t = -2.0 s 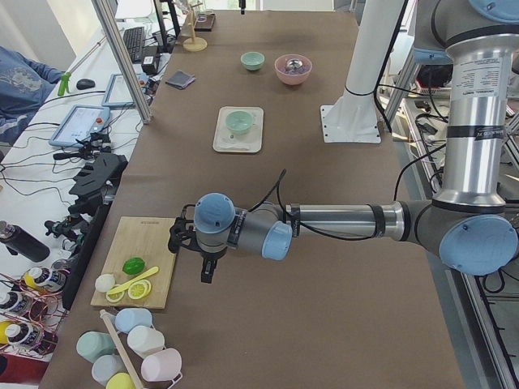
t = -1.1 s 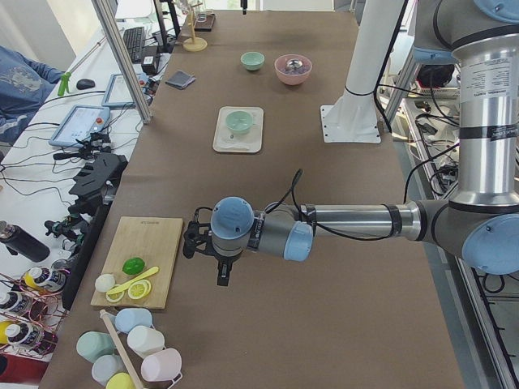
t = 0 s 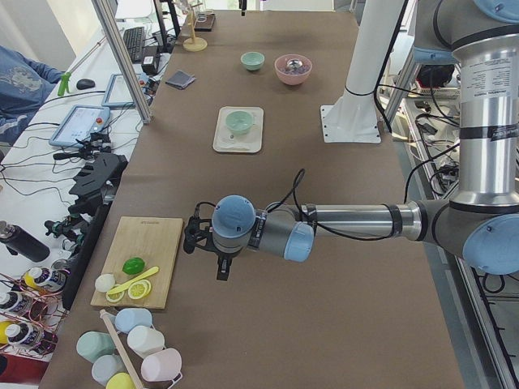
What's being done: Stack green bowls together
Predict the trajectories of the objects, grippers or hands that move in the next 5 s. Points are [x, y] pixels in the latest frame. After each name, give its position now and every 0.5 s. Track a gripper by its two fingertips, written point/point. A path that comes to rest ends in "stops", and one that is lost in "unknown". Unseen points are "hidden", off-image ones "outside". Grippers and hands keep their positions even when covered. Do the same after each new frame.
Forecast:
green bowl: [252, 61] [252, 61] [252, 61] [252, 61] [252, 61] [252, 62] [248, 66] [239, 71] [229, 77] [230, 87] [233, 98]
green bowl: hidden [232, 228] [232, 228] [232, 228] [232, 228] [232, 228] [232, 228] [232, 228] [232, 228] [226, 204] [220, 177]
left gripper: [222, 280]/[223, 276] [218, 268]/[218, 264] [216, 260]/[217, 256] [216, 255]/[217, 251] [216, 254]/[217, 250] [212, 254]/[213, 250] [211, 253]/[212, 249] [215, 251]/[217, 244] [219, 248]/[222, 240] [214, 224]/[217, 217] [210, 196]/[213, 191]
right gripper: [242, 15]/[244, 15] [241, 17]/[244, 17] [242, 28]/[244, 27] [244, 45]/[246, 43] [248, 55]/[249, 53] [249, 58]/[251, 55] [247, 62]/[249, 59] [240, 67]/[241, 65] [232, 73]/[234, 71] [233, 83]/[235, 81] [236, 94]/[237, 91]

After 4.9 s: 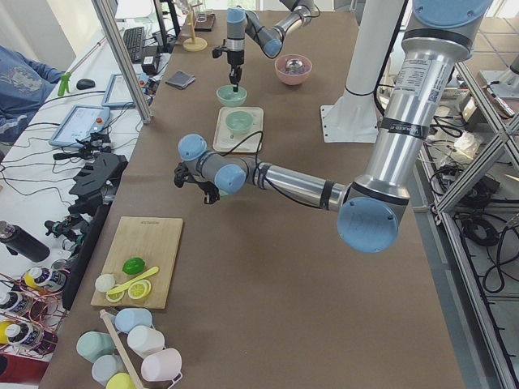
green bowl: [232, 96] [235, 106] [238, 116] [239, 121] stops
green bowl: [221, 183] [219, 157] [217, 130] [221, 112] [231, 104] [237, 114] stops
left gripper: [209, 203]/[212, 197] [212, 174]/[215, 169] [215, 145]/[218, 141] [221, 124]/[223, 121] [231, 115]/[232, 111] [233, 121]/[235, 117] [224, 129]/[227, 124] [210, 152]/[213, 148] [194, 218]/[198, 214] [190, 257]/[195, 253] [187, 283]/[194, 279]
right gripper: [235, 92]/[237, 89] [238, 101]/[240, 98] [241, 110]/[243, 107] [238, 100]/[241, 97] [230, 72]/[235, 69] [228, 70]/[234, 68] [225, 68]/[231, 65] [223, 58]/[228, 55] [222, 36]/[225, 33] [227, 25]/[230, 23] [231, 18]/[233, 16]

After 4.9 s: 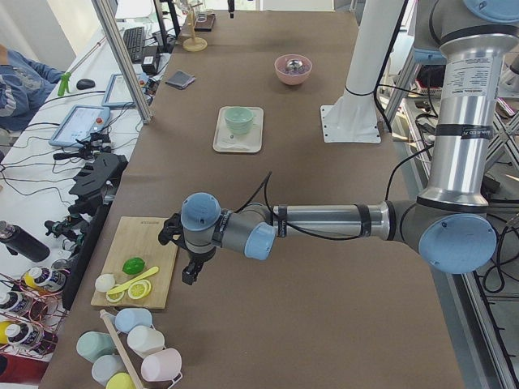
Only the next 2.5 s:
left gripper: [187, 284]/[193, 280] [191, 281]/[196, 277] [195, 279]/[198, 275] [195, 277]/[198, 272] [195, 275]/[198, 270] [195, 273]/[198, 268]

